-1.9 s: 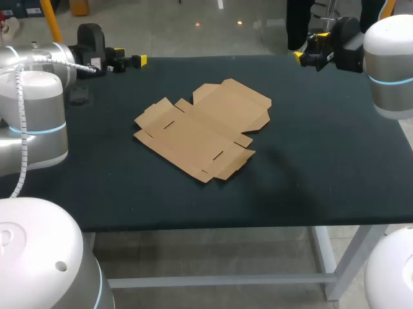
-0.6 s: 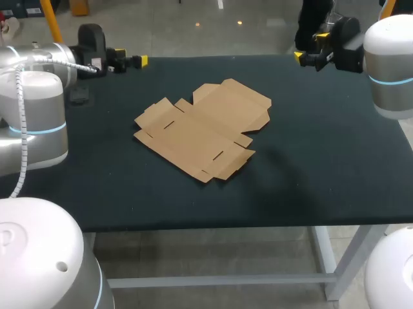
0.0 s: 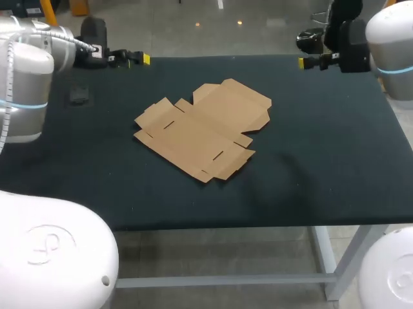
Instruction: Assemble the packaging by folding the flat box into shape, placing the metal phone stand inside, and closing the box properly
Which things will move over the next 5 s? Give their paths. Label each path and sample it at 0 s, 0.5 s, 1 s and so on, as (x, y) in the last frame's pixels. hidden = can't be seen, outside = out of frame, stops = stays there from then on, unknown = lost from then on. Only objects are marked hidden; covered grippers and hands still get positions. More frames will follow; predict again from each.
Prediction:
robot's left gripper: (134, 61) (131, 69) (133, 68) (131, 81) (134, 91) (135, 94) (140, 96) (147, 104) (150, 110) (149, 111) (144, 120)
robot's right gripper: (316, 61) (327, 70) (327, 69) (328, 84) (325, 96) (324, 100) (323, 101) (319, 104) stops

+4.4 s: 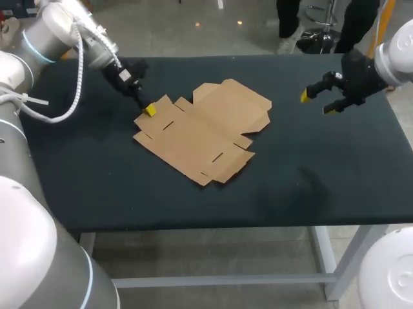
flat brown cardboard box: (203, 132) (201, 135) (199, 138) (197, 142) (197, 142) (197, 142) (198, 143) (199, 144) stops
robot's left gripper: (150, 111) (144, 118) (140, 130) (138, 128) (134, 115) (144, 108) (147, 119) (149, 126) (149, 129) (146, 136) (143, 136)

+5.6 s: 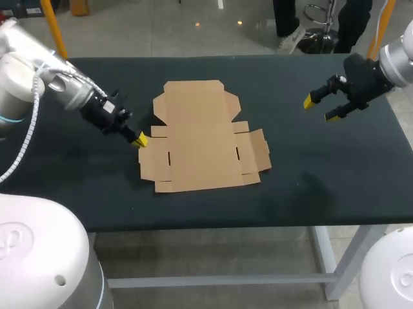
flat brown cardboard box: (203, 139) (203, 139) (202, 145) (202, 146) stops
robot's left gripper: (142, 142) (142, 140) (142, 142) (139, 143) (141, 144) (141, 149) (141, 150) (134, 140) (124, 114) (120, 108) (118, 116)
robot's right gripper: (320, 111) (320, 111) (320, 111) (320, 111) (320, 111) (320, 111) (320, 111) (320, 111) (320, 111) (317, 110) (305, 111)

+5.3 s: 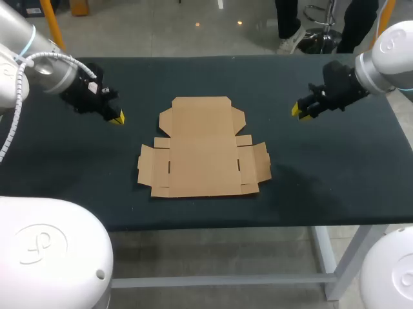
robot's left gripper: (119, 119) (119, 119) (125, 124) (129, 135) (133, 138) (138, 137) (144, 138) (146, 140) stops
robot's right gripper: (300, 115) (299, 114) (295, 119) (282, 126) (274, 131) (269, 132) (264, 133) (260, 136) (259, 138) (256, 140) (255, 140)

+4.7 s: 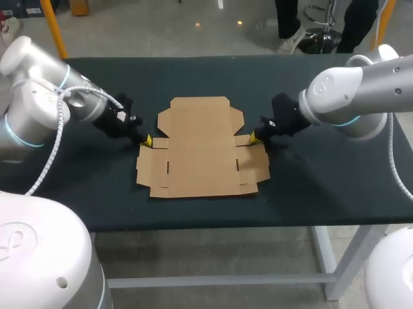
robot's left gripper: (147, 142) (148, 142) (150, 142) (152, 141) (154, 140) (158, 140) (163, 141) (166, 141) (168, 141) stops
robot's right gripper: (255, 140) (255, 140) (253, 139) (252, 139) (250, 138) (248, 137) (244, 136) (243, 137) (241, 137) (239, 136) (236, 136)

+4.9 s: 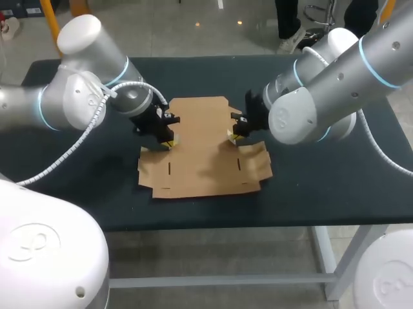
robot's left gripper: (170, 142) (172, 143) (174, 145) (171, 142) (160, 137) (151, 135) (137, 136) (132, 149) (131, 169) (128, 189) (130, 196)
robot's right gripper: (237, 136) (234, 137) (233, 140) (233, 136) (246, 134) (257, 129) (268, 126) (283, 138) (297, 151) (299, 170) (296, 181)

